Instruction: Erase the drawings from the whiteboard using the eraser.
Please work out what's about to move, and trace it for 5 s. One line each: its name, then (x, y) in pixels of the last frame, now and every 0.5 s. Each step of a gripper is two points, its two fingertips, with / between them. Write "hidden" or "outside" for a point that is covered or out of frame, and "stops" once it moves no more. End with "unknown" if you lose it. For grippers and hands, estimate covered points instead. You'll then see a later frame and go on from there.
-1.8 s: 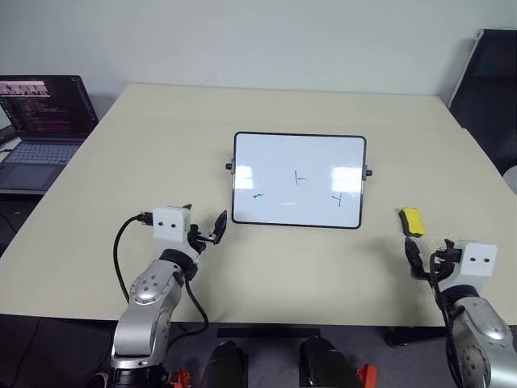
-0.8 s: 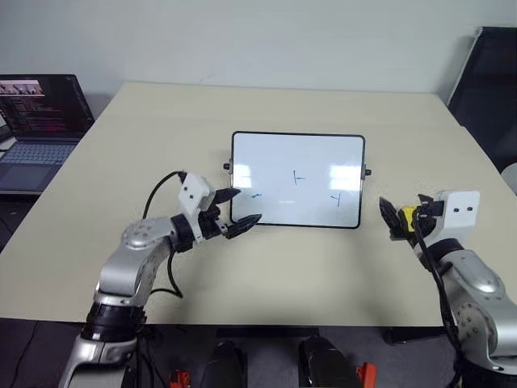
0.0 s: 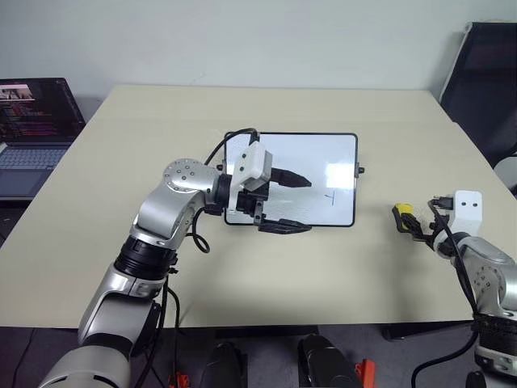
yellow and black eraser: (405, 218) (406, 219) (408, 218) (386, 214) (355, 202) (343, 196) (346, 198) (340, 206) (338, 205) (342, 208) (338, 206)
left gripper: (312, 184)/(312, 228) (308, 185)/(308, 227) (300, 186)/(301, 228) (263, 193)/(271, 229) (254, 204)/(265, 239) (258, 211)/(267, 247) (262, 213)/(270, 250) (261, 216)/(269, 253) (256, 212)/(266, 246) (230, 199)/(250, 224) (215, 187)/(242, 207)
right gripper: (402, 214)/(433, 205) (395, 210)/(420, 207) (395, 210)/(415, 208) (370, 207)/(391, 205) (340, 199)/(359, 194) (329, 195)/(346, 187) (333, 198)/(349, 189) (328, 207)/(343, 197) (325, 205)/(341, 196) (326, 205)/(347, 200) (320, 202)/(342, 197)

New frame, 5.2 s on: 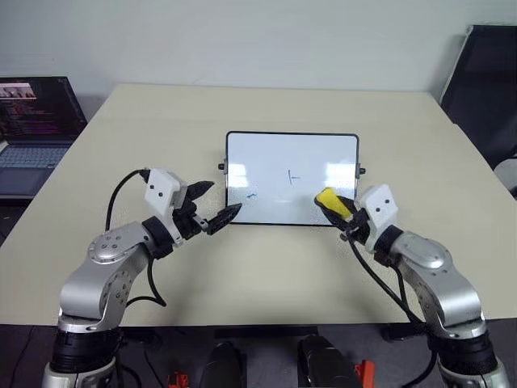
yellow and black eraser: (334, 205) (315, 192) (302, 190) (296, 188) (315, 188) (316, 194) (319, 213) (311, 219) (280, 205) (255, 202) (260, 193)
left gripper: (214, 183)/(242, 204) (222, 187)/(246, 210) (226, 191)/(248, 217) (226, 194)/(247, 220) (229, 197)/(250, 224) (223, 199)/(245, 224) (198, 205)/(225, 223) (194, 199)/(221, 218) (196, 205)/(221, 227) (199, 212)/(221, 236) (201, 213)/(223, 238)
right gripper: (315, 200)/(337, 195) (302, 193)/(318, 184) (291, 193)/(304, 181) (285, 191)/(300, 179) (304, 191)/(318, 180) (302, 193)/(320, 185) (300, 207)/(322, 204) (294, 214)/(315, 211) (267, 206)/(281, 196) (246, 208)/(254, 194) (251, 199)/(259, 185)

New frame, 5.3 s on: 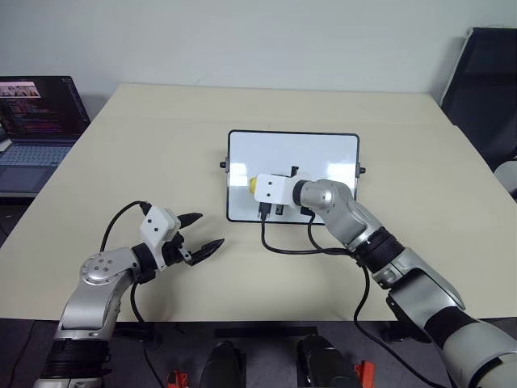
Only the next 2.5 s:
yellow and black eraser: (263, 188) (275, 187) (365, 207) (392, 214) (398, 216) (405, 218)
left gripper: (203, 214)/(225, 239) (209, 208)/(231, 233) (281, 185)/(294, 221) (302, 180)/(314, 217) (308, 179)/(320, 216) (313, 179)/(326, 214)
right gripper: (254, 193)/(262, 179) (265, 191)/(277, 179) (351, 203)/(371, 200) (375, 204)/(400, 204) (379, 202)/(408, 202) (383, 200)/(416, 200)

